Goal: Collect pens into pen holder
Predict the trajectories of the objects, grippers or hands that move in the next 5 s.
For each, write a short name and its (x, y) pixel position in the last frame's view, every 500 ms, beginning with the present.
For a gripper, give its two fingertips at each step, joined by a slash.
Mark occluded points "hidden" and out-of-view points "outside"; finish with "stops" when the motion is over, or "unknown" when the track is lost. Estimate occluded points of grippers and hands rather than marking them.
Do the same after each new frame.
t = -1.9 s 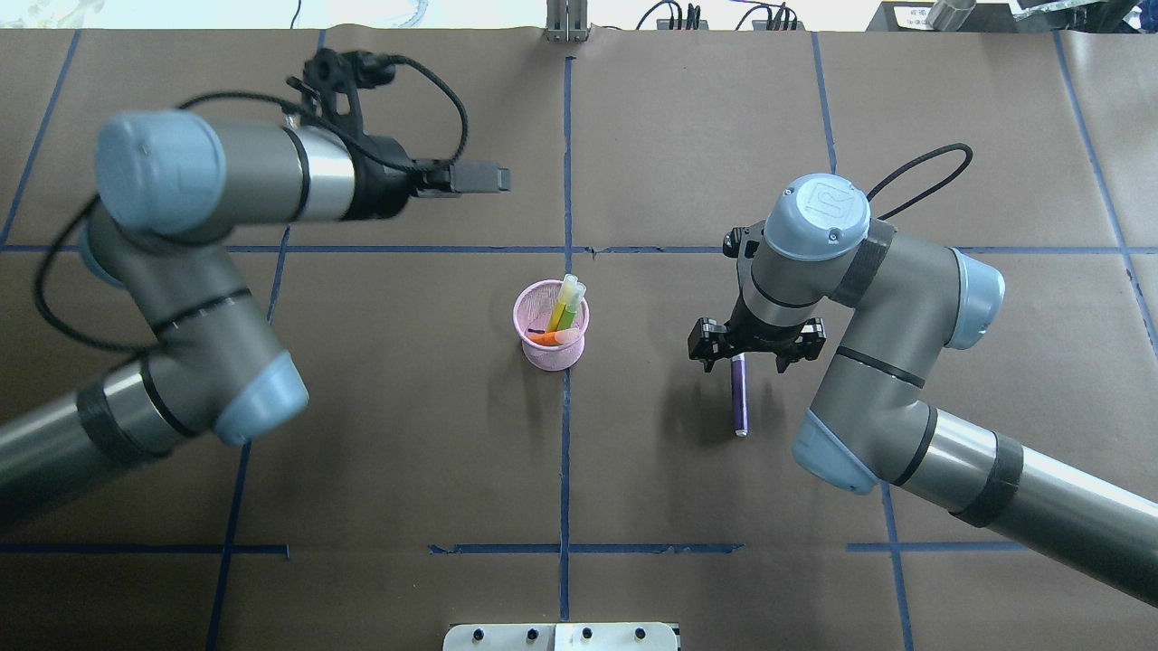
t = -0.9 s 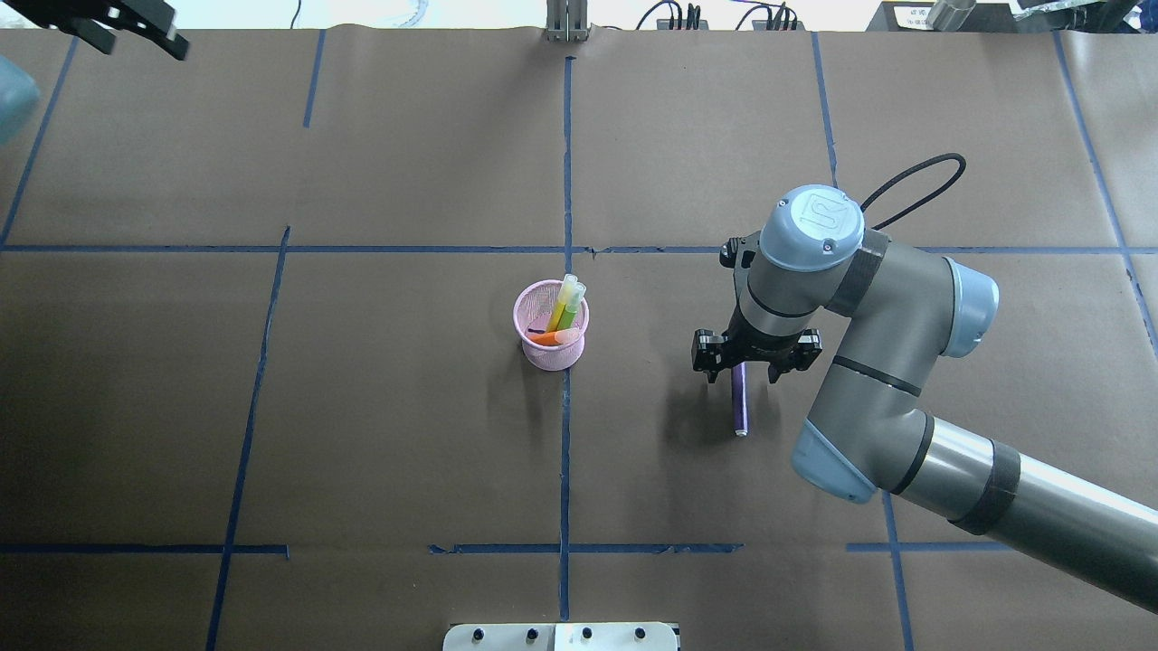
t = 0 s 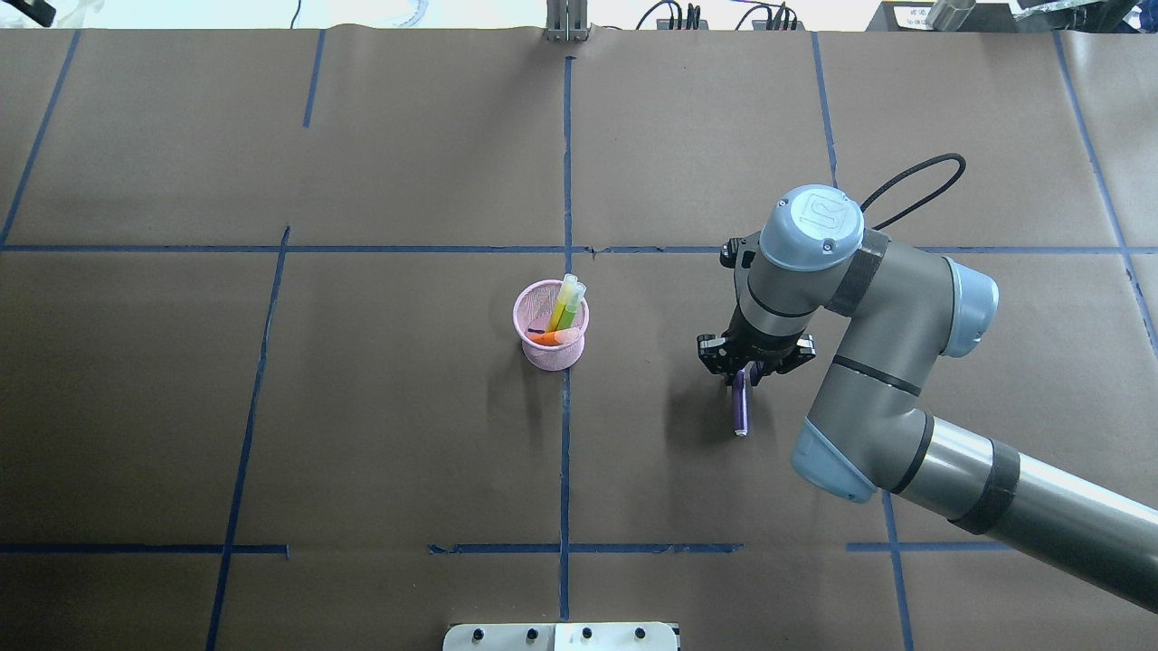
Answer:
purple highlighter pen: (738, 392) (737, 391) (736, 389) (722, 359) (708, 321) (688, 297) (649, 278) (603, 258) (558, 238) (541, 255) (542, 284)
robot's left gripper: outside/(29, 16) outside/(4, 9) outside outside outside outside outside stops
robot's right gripper: (727, 382)/(750, 381) (730, 382)/(748, 382) (726, 380)/(738, 380) (705, 351)/(718, 351) (702, 305)/(715, 305) (665, 277)/(678, 277) (610, 241)/(624, 241) (568, 199)/(582, 199) (534, 233)/(548, 231) (524, 266)/(537, 264) (528, 269)/(542, 266)

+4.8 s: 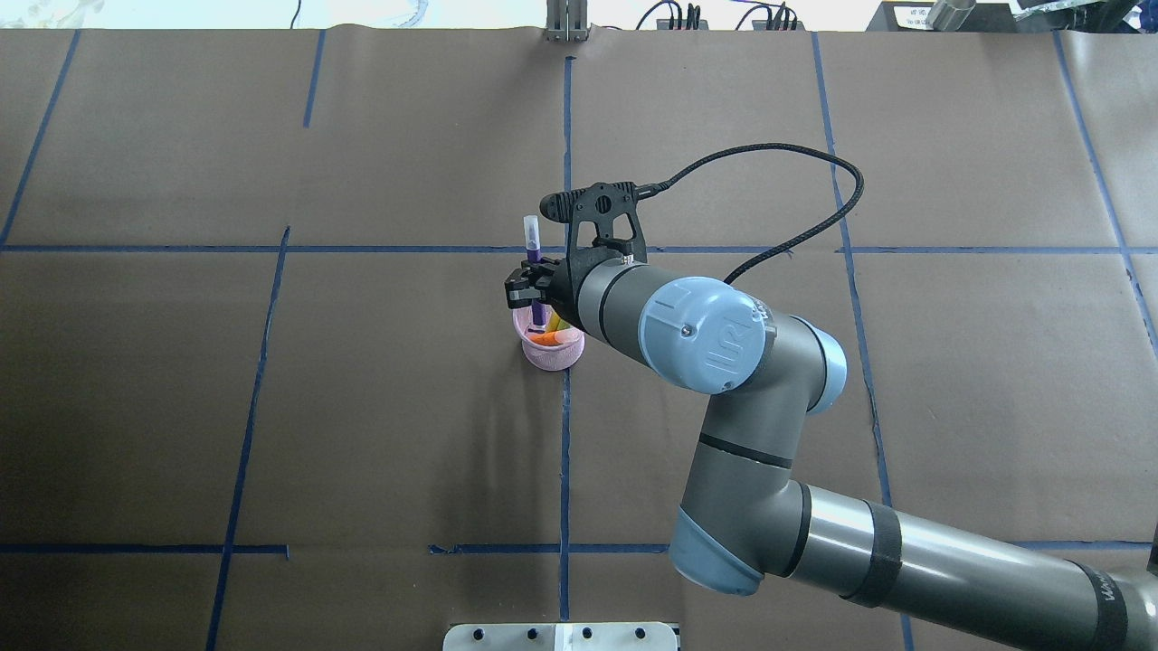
purple highlighter pen: (536, 273) (551, 301) stops
robot's right gripper: (527, 269)/(540, 266) (522, 269)/(552, 261) (513, 248)/(584, 233) (631, 198)/(704, 178) (874, 204)/(942, 183) (1103, 212)/outside outside outside outside outside outside

